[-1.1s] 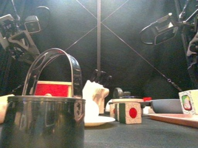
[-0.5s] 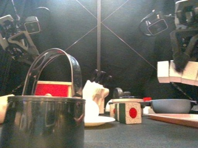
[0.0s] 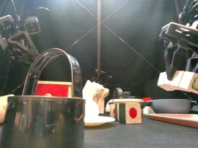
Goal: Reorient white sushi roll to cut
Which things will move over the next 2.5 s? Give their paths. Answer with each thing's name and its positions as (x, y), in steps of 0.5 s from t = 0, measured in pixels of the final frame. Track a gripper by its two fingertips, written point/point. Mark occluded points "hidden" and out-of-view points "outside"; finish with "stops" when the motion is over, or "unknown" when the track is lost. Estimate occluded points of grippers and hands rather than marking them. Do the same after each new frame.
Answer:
white sushi roll: (180, 81) (182, 94) (183, 107) (182, 111) stops
right gripper: (170, 80)/(187, 80) (170, 93)/(190, 93) (171, 103)/(192, 104) (166, 101)/(193, 104) (165, 101)/(191, 104) (161, 101)/(184, 104)

